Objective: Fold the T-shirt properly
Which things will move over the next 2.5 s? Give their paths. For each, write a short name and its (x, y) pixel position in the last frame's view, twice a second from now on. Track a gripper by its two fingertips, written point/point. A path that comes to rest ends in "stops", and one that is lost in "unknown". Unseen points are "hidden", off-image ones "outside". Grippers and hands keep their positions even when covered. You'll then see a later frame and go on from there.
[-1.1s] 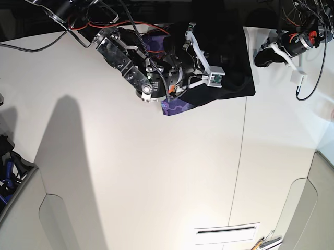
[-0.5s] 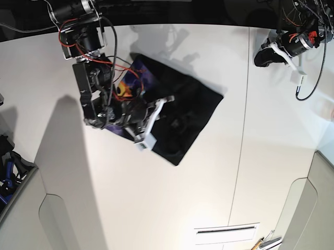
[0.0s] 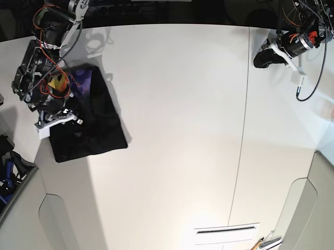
folded black printed T-shirt: (82, 114) (68, 106) (53, 98) (50, 96) stops
robot's left gripper: (253, 68)/(253, 68) (252, 71)/(252, 71) (260, 82)/(259, 82) (274, 23)/(273, 23) outside (224, 1)/(224, 1)
robot's right gripper: (76, 105)/(76, 105) (47, 101)/(47, 101) (19, 137)/(19, 137) (42, 34)/(42, 34) outside outside

